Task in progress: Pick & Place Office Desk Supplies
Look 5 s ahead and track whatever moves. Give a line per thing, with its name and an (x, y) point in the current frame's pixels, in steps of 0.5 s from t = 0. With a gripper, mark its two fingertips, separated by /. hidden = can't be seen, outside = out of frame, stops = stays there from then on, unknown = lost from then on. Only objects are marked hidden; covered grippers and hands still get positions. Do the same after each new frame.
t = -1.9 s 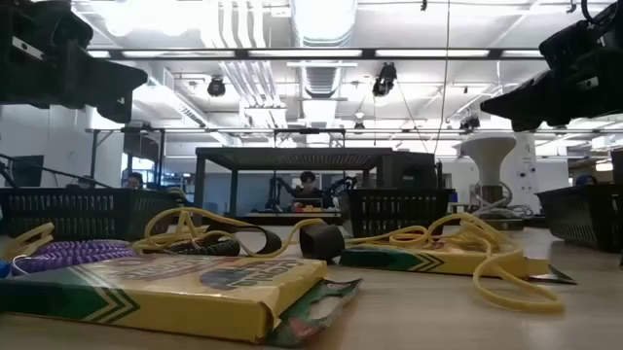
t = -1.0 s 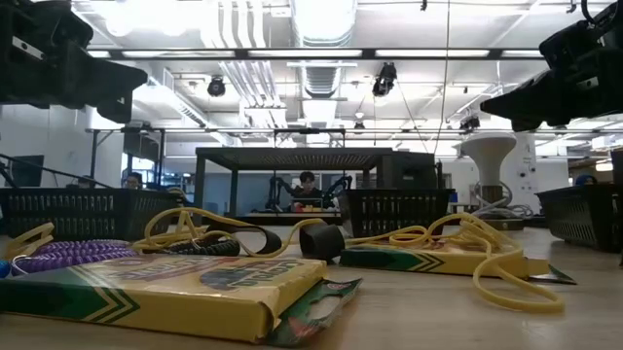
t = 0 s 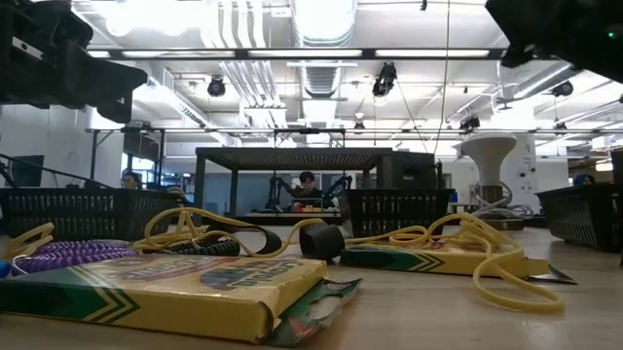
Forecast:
black plastic basket: (395, 213) (395, 213) (395, 213) (395, 213) (366, 153) (331, 82) (348, 122) (351, 131) stops
robot's left gripper: (145, 80)/(143, 79) (146, 78)/(144, 76) (155, 90)/(154, 89) (157, 99)/(155, 97) (160, 94)/(159, 92) (162, 94)/(161, 92) (162, 94)/(161, 92) (162, 95)/(160, 93) (168, 116)/(168, 116) (175, 82)/(175, 82) (131, 145)/(136, 147)
robot's right gripper: outside/(483, 2) (396, 74)/(394, 75) (400, 155)/(387, 160) (397, 210)/(387, 209) (361, 109)/(361, 110) (334, 80)/(334, 80) (345, 120)/(345, 120) (339, 94)/(340, 94) (311, 76)/(309, 77) (326, 120)/(323, 116) (336, 136)/(332, 132)

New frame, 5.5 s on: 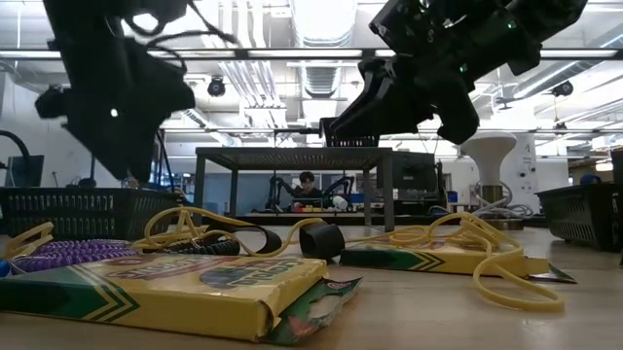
black plastic basket: (88, 215) (84, 209) (80, 214) (111, 172) (164, 103) (210, 85) (250, 100) (282, 115) (282, 132) stops
robot's left gripper: (128, 181)/(149, 184) (145, 187)/(167, 187) (148, 198)/(173, 196) (143, 216)/(151, 215) (116, 107)/(116, 106) (241, 74)/(241, 74) (270, 106)/(270, 106) (279, 109)/(279, 110) (287, 123)/(287, 124) (278, 80)/(280, 79) (205, 134)/(211, 137)
robot's right gripper: (335, 134)/(332, 131) (334, 132)/(331, 129) (334, 132)/(332, 129) (334, 132)/(331, 129) (334, 132)/(331, 129) (329, 124)/(327, 121) (358, 130)/(354, 127) (422, 34)/(417, 35) (434, 25)/(429, 27) (431, 31)/(427, 33) (433, 37)/(428, 39)

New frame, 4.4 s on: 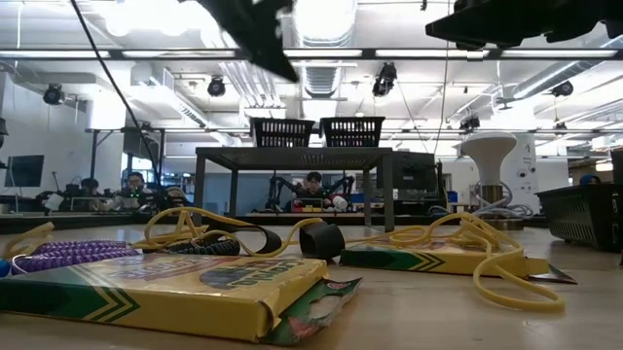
robot's left gripper: (293, 80)/(295, 79) (215, 126)/(220, 128) (213, 144)/(216, 145) (230, 152)/(231, 152) (249, 143)/(249, 143) (260, 141)/(260, 141) (260, 133)/(260, 133) (246, 91)/(246, 91) (239, 67)/(239, 66) (246, 36)/(246, 35) (270, 49)/(270, 48)
robot's right gripper: (432, 30)/(427, 31) (433, 37)/(428, 39) (433, 37)/(428, 39) (432, 33)/(427, 35) (431, 30)/(426, 32) (431, 31)/(426, 32) (432, 33)/(427, 35) (473, 76)/(463, 85) (572, 124)/(542, 137) (596, 123)/(560, 125) outside

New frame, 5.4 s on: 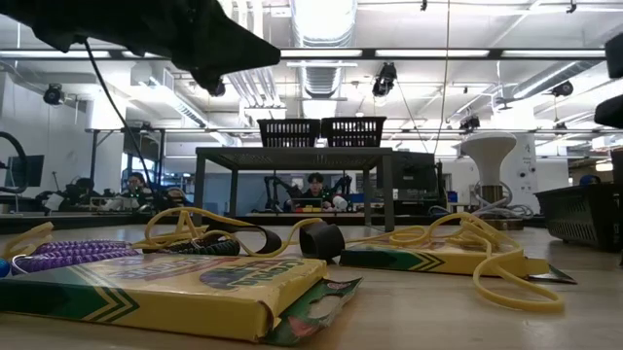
black plastic basket: (588, 216) (555, 196) (336, 100) (237, 178) (234, 187) (230, 211) (230, 211) (230, 211) (225, 205) (203, 177) (212, 159)
robot's left gripper: (279, 57)/(279, 55) (312, 51)/(312, 46) (244, 35)/(242, 32) (185, 63)/(180, 56) (183, 67)/(179, 60) (184, 64)/(180, 56) (210, 71)/(203, 61) (247, 162)/(248, 157) (243, 200)/(244, 202) (208, 139)/(208, 139) (199, 69)/(198, 70)
robot's right gripper: outside outside (378, 104)/(377, 104) (266, 178)/(266, 178) (257, 188)/(257, 188) (242, 173)/(242, 170) (342, 87)/(335, 94) (388, 46)/(382, 57) (387, 44)/(381, 55) (387, 46)/(381, 56) (386, 40)/(380, 51)

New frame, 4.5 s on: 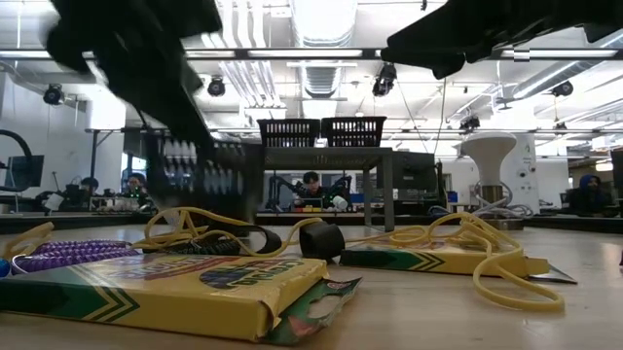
black plastic basket: (203, 177) (212, 159) (221, 142) (226, 131) (226, 131) (226, 131) (226, 131) (226, 131) (226, 131) (226, 131) hidden
yellow rubber band: (436, 230) (436, 230) (436, 230) (436, 230) (436, 230) (436, 230) (436, 231) (434, 232) (430, 228) (430, 227) (415, 221)
robot's left gripper: (208, 139)/(208, 139) (199, 69)/(198, 70) (224, 114)/(223, 115) (239, 114)/(236, 117) (228, 75)/(228, 76) (225, 81)/(223, 78) (294, 75)/(294, 73) (300, 131)/(302, 131) (295, 140)/(297, 141) (295, 141)/(296, 142) (292, 148)/(293, 149)
robot's right gripper: (387, 46)/(381, 56) (386, 40)/(380, 51) (386, 41)/(380, 52) (386, 41)/(380, 52) (387, 43)/(381, 54) (431, 97)/(410, 110) (465, 175)/(427, 183) (444, 237)/(423, 234) (435, 218)/(434, 218) (460, 193)/(440, 198) (436, 221)/(432, 220)

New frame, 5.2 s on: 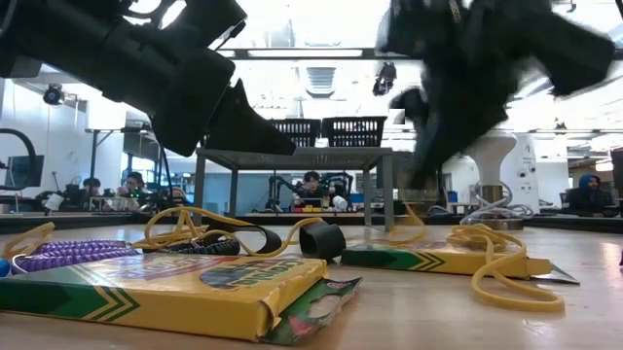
yellow rubber band: (387, 241) (386, 241) (385, 242) (384, 242) (384, 242) (384, 242) (384, 242) (386, 206) hidden hidden hidden
robot's right gripper: (411, 179)/(411, 179) outside (353, 63)/(353, 63) (346, 74)/(349, 74) (409, 56)/(402, 63) (440, 105)/(432, 108) (389, 246)/(377, 238) (386, 229)/(386, 229) (356, 12)/(356, 12) (342, 80)/(342, 80) (347, 93)/(350, 94)

